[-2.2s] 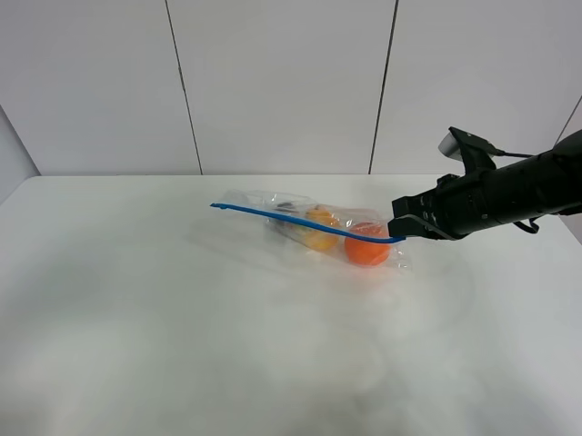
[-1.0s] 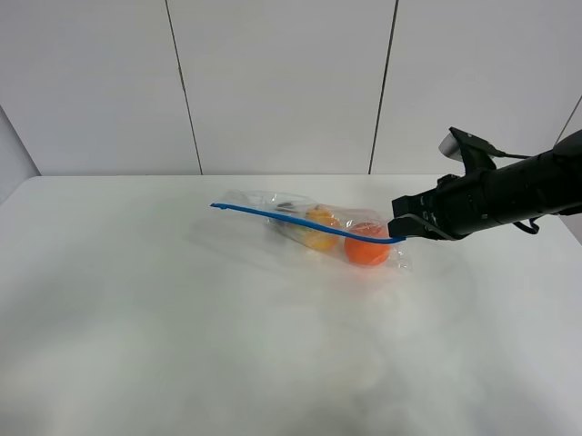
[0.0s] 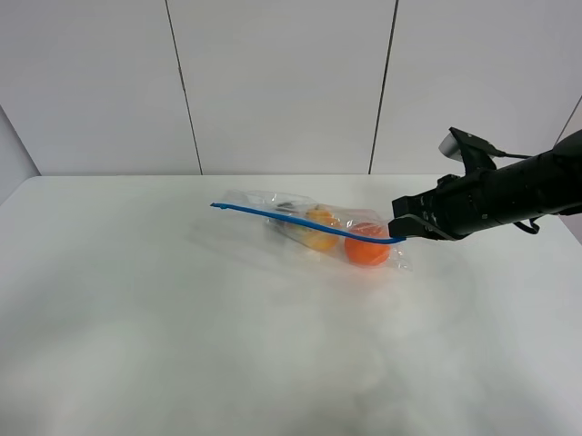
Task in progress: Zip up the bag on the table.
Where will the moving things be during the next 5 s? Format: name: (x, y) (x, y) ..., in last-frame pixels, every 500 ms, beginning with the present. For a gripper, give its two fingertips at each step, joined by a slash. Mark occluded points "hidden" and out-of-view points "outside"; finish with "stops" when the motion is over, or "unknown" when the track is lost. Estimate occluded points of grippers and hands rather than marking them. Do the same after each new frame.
clear zip bag with blue zipper and fruit: (316, 227) (318, 227) (320, 229) (322, 230) (328, 232) (333, 231) stops
black robot gripper: (392, 233)/(397, 229) (381, 231)/(400, 225) (396, 235)/(409, 227) (418, 240)/(419, 230) (436, 238)/(432, 226) (451, 237)/(447, 222) (465, 233)/(461, 218) (476, 228)/(473, 212) (490, 217)/(488, 200) (531, 169)/(531, 154) outside

